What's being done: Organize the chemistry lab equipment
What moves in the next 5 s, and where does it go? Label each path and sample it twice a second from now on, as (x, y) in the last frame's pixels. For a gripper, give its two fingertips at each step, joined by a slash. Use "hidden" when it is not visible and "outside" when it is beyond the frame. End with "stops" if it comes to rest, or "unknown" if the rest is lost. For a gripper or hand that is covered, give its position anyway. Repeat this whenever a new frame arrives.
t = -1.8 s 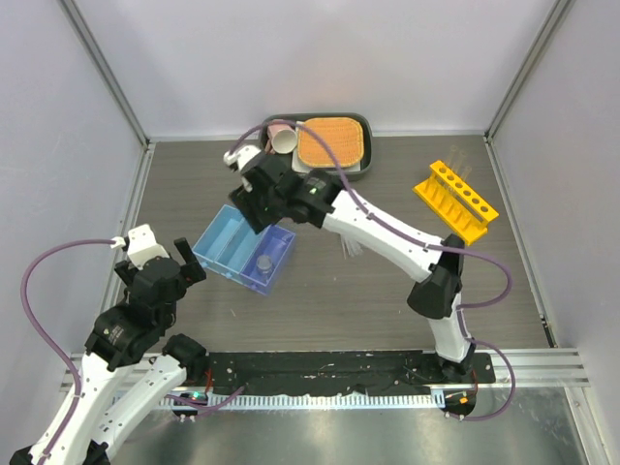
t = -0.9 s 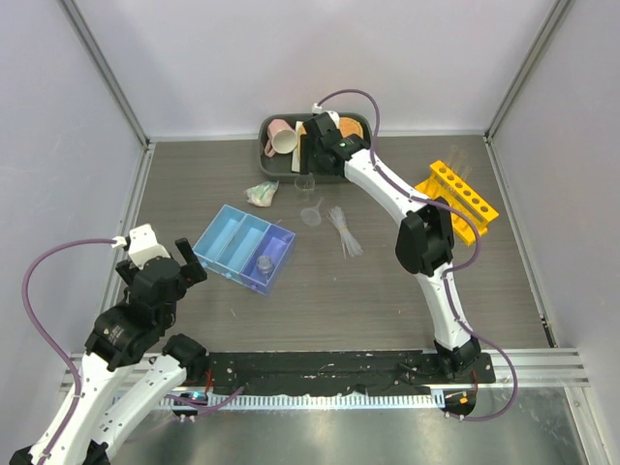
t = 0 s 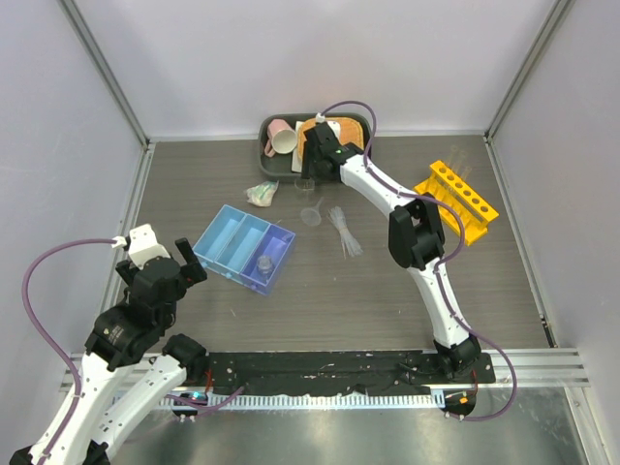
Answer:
small clear beaker: (304, 186) (305, 187) (307, 189) (296, 184) (275, 207) (282, 235) (280, 242) hidden hidden (282, 248) (282, 248)
robot's right gripper: (307, 176)/(324, 177) (309, 183)/(318, 184) (311, 185)/(316, 186) (306, 178)/(312, 177) (279, 200)/(284, 198) (281, 226)/(286, 224) (280, 238)/(285, 235) (281, 247)/(286, 245) (277, 249)/(291, 243) (276, 230)/(291, 222) (263, 186)/(286, 178)

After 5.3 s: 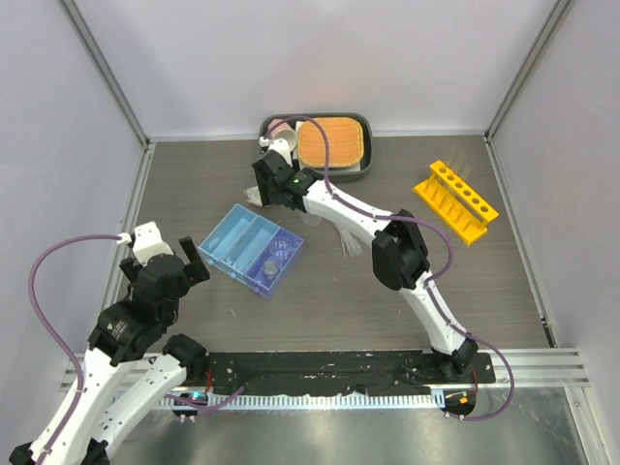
small plastic bag of white pieces: (262, 194) (261, 194) (259, 194) (258, 193) (260, 194) (253, 191) (246, 223) (236, 253) stops
robot's right gripper: (269, 196)/(291, 191) (265, 189)/(287, 188) (261, 196)/(281, 196) (269, 194)/(269, 194) (270, 193)/(270, 193) (260, 174)/(260, 174) (257, 216)/(257, 216) (249, 245)/(249, 245) (255, 252)/(255, 252) (254, 251)/(261, 246) (247, 250)/(256, 244)

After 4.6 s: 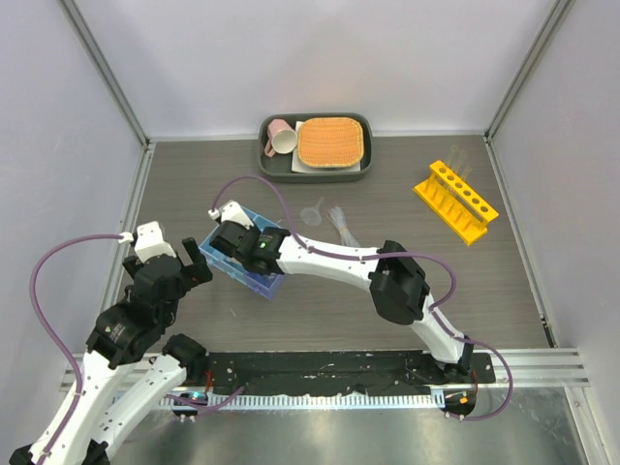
robot's right gripper: (253, 253)/(261, 247) (244, 246)/(253, 240) (222, 231)/(234, 225) (233, 244)/(244, 238) (242, 259)/(252, 254) (239, 258)/(249, 252) (243, 233)/(255, 227) (308, 211)/(321, 207) (313, 220)/(325, 213) (314, 221)/(324, 212) (315, 216)/(319, 212)

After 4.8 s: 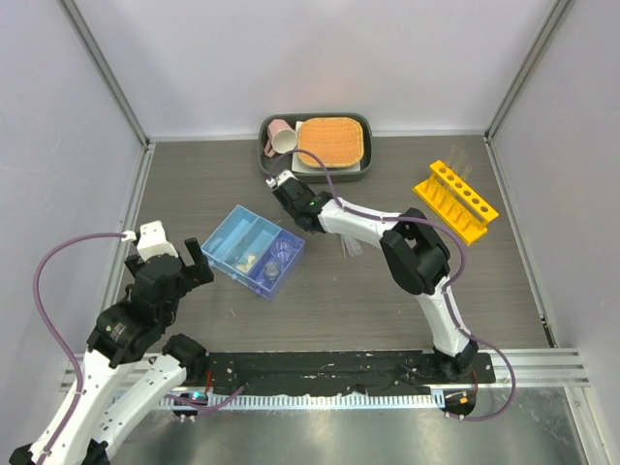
clear plastic funnel: hidden hidden (294, 185) (279, 211) (255, 237) (243, 246) (244, 245) (249, 250) (246, 245) (239, 250) (238, 252)
robot's right gripper: (312, 218)/(321, 210) (318, 212)/(318, 212) (313, 189)/(313, 189) (290, 210)/(290, 210) (256, 244)/(256, 244) (246, 253)/(246, 253) (253, 248)/(253, 248) (258, 259)/(258, 259) (256, 248)/(258, 249) (261, 237)/(267, 241) (248, 231)/(256, 231)

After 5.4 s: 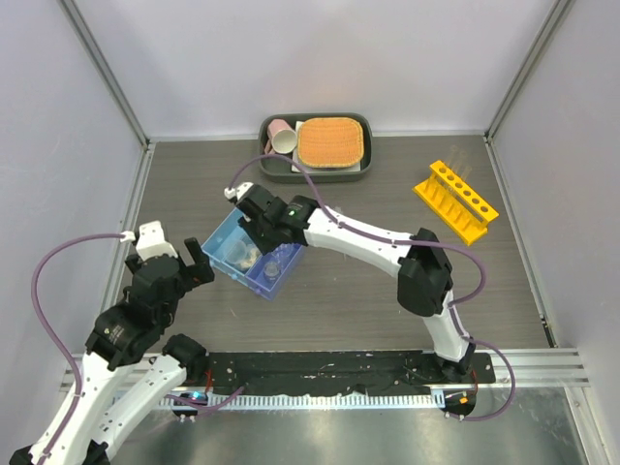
robot's left gripper: (168, 266)/(206, 255) (147, 271)/(183, 255) (129, 281)/(162, 260) (123, 285)/(153, 261) stops
robot's right gripper: (262, 245)/(268, 240) (252, 264)/(257, 255) (239, 268)/(242, 257) (234, 270)/(235, 259) (235, 261)/(237, 251) (234, 264)/(236, 255) (231, 269)/(233, 259) (234, 264)/(236, 254) (242, 267)/(243, 258) (244, 262)/(244, 262) (252, 245)/(252, 245)

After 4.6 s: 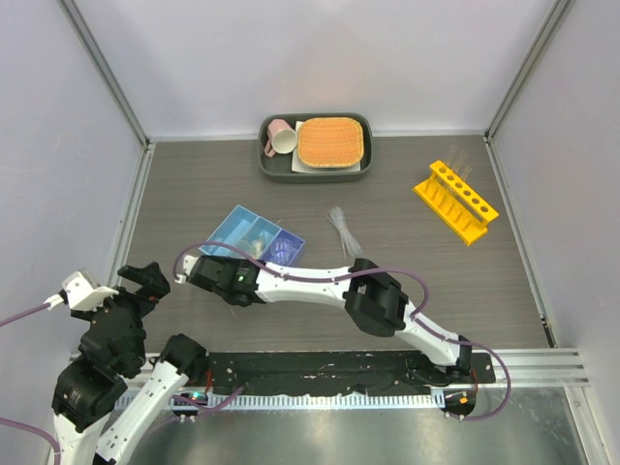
robot's right gripper: (245, 261)/(245, 261) (255, 239)/(255, 239) (253, 240)/(255, 236) (247, 235)/(251, 226) (252, 225)/(257, 217) (252, 224)/(257, 215) (249, 234)/(254, 225) (246, 237)/(251, 228) (245, 228)/(250, 219) (249, 223)/(255, 215) (249, 239)/(255, 230)

